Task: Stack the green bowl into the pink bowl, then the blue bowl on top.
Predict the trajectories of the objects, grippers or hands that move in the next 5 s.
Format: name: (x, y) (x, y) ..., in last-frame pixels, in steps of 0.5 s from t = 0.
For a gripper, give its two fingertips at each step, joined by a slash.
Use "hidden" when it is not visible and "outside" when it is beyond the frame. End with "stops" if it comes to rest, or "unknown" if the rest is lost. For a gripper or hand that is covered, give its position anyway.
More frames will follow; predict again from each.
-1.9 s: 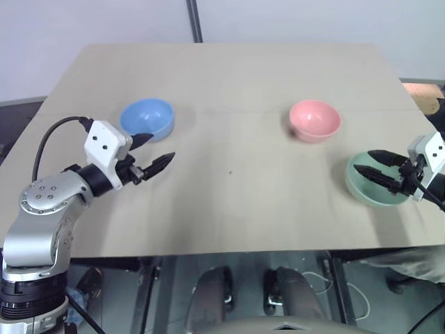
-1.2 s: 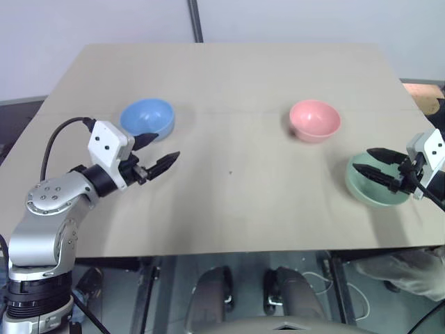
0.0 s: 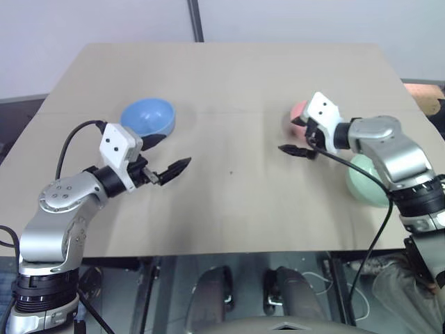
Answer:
pink bowl: (315, 121) (321, 116) (319, 118) (320, 119) (325, 117) (287, 135) (260, 160) (256, 166) stops
left gripper: (167, 136)/(191, 158) (163, 141)/(188, 163) (162, 140)/(188, 161) (164, 139)/(189, 161) (165, 140)/(190, 161) (165, 141)/(190, 163) (167, 141)/(192, 164) (168, 142)/(192, 165) (169, 142)/(193, 164) (188, 148)/(205, 174) (210, 152)/(218, 183)
right gripper: (291, 121)/(278, 147) (298, 123)/(284, 145) (295, 113)/(282, 135) (308, 115)/(296, 136) (314, 124)/(307, 134) (286, 150)/(284, 158) (266, 175)/(265, 184) (253, 167)/(254, 197) (308, 148)/(297, 178) (354, 152)/(338, 177) (376, 162)/(361, 183)

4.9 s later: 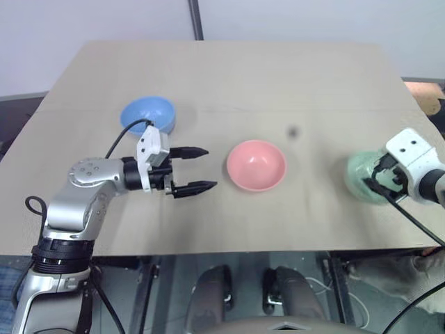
green bowl: (378, 179) (378, 179) (385, 180) (357, 155) (289, 141) (263, 153) (256, 159) stops
left gripper: (209, 152)/(218, 182) (214, 154)/(221, 185) (215, 156)/(221, 188) (210, 155)/(217, 186) (197, 149)/(207, 179) (191, 144)/(202, 174) (183, 138)/(197, 165) (167, 132)/(186, 154) (154, 129)/(175, 148) (149, 130)/(170, 149) (152, 133)/(168, 147)
right gripper: (378, 159)/(362, 180) (372, 175)/(356, 196) (367, 183)/(357, 197) (339, 170)/(333, 179) (284, 164)/(280, 173) (271, 150)/(264, 179) (281, 132)/(269, 168) (301, 124)/(284, 156) (312, 121)/(292, 150) stops

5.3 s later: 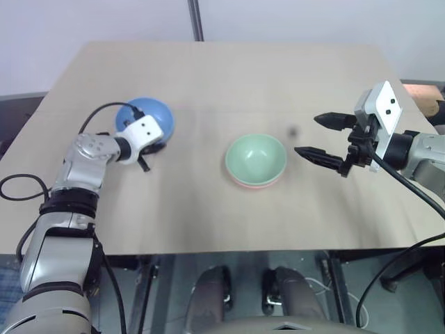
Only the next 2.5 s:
blue bowl: (145, 122) (156, 110) (215, 125) (257, 154) stops
left gripper: (156, 136)/(166, 145) (168, 122)/(177, 131) (221, 134)/(221, 148) (260, 151)/(251, 175) (233, 128)/(231, 163) (195, 126)/(208, 155)
right gripper: (314, 118)/(294, 149) (314, 118)/(295, 149) (313, 120)/(294, 150) (311, 121)/(292, 151) (319, 125)/(300, 155) (339, 134)/(325, 165)

